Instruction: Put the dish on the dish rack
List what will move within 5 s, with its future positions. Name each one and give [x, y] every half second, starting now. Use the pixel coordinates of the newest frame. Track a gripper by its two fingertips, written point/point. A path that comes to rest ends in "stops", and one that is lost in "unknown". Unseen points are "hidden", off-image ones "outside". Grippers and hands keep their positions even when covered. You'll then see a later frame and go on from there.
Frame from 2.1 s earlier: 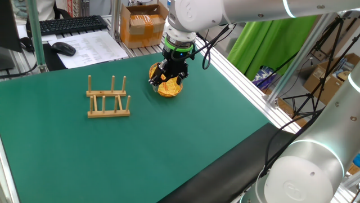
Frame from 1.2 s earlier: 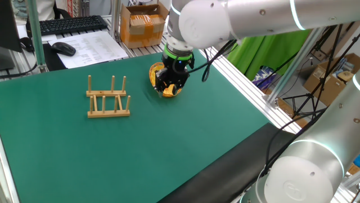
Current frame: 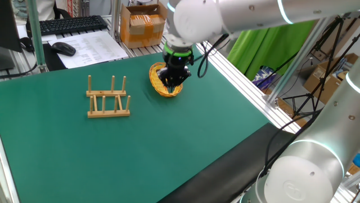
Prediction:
gripper: [170, 91]/[170, 91] [170, 85]/[170, 85] [175, 82]/[175, 82] [178, 73]/[178, 73] [182, 72]/[182, 72] [182, 72]/[182, 72] [181, 71]/[181, 71] [182, 72]/[182, 72] [181, 71]/[181, 71] [180, 70]/[180, 70] [181, 63]/[181, 63]

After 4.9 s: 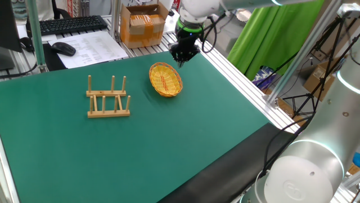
gripper: [180, 65]/[180, 65] [186, 59]/[186, 59] [186, 59]/[186, 59] [186, 58]/[186, 58] [186, 59]/[186, 59] [186, 59]/[186, 59] [187, 58]/[187, 58] [187, 59]/[187, 59] [187, 61]/[190, 61] [184, 64]/[192, 63] [181, 68]/[188, 68]

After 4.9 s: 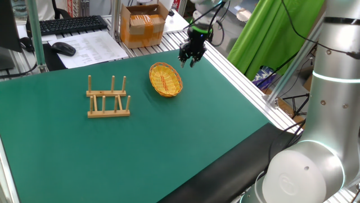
yellow wicker dish: [166, 80] [166, 80] [166, 80] [166, 80] [166, 80] [166, 80] [166, 80] [164, 79] [162, 78] [161, 77] [160, 75]
gripper: [181, 67]/[189, 67] [179, 71]/[187, 71] [177, 75]/[188, 75] [176, 78]/[187, 78] [175, 80]/[185, 82] [174, 82]/[183, 83] [175, 82]/[180, 82] [175, 80]/[176, 80] [174, 76]/[175, 77] [175, 74]/[175, 74] [174, 70]/[175, 70]

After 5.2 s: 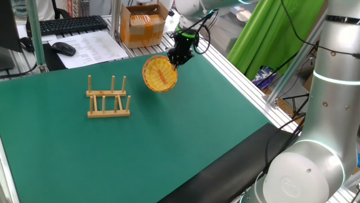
yellow wicker dish: [160, 73] [158, 71] [158, 70] [157, 71] [156, 71] [157, 72] [157, 72] [154, 70] [154, 68] [152, 67] [148, 65]
gripper: [174, 69]/[174, 69] [172, 67]/[173, 67] [172, 65]/[173, 65] [171, 65]/[172, 65] [171, 66]/[171, 66] [170, 65]/[171, 65] [170, 65]/[171, 65] [167, 63]/[168, 63] [167, 62]/[168, 62] [165, 60]/[165, 60] [162, 58]/[162, 58]

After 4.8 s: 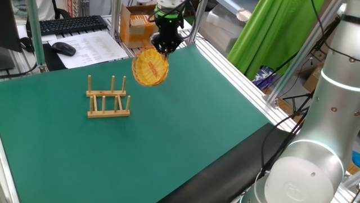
yellow wicker dish: [150, 66] [146, 64] [140, 65] [137, 67] [135, 70] [133, 72] [132, 74] [131, 75] stops
gripper: [163, 59]/[164, 59] [159, 57]/[159, 57] [154, 58]/[154, 58] [150, 62]/[151, 62] [147, 63]/[148, 63] [147, 65]/[147, 65] [145, 65]/[146, 65] [144, 65]/[145, 65] [142, 67]/[143, 67] stops

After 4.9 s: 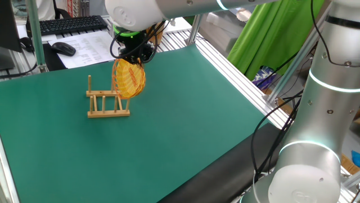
gripper: [141, 68]/[141, 67] [141, 66]/[142, 66] [140, 67]/[141, 67] [138, 69]/[139, 68] [138, 69]/[138, 69] [134, 70]/[139, 69] [130, 71]/[141, 68] [131, 70]/[139, 69] [133, 70]/[134, 70] stops

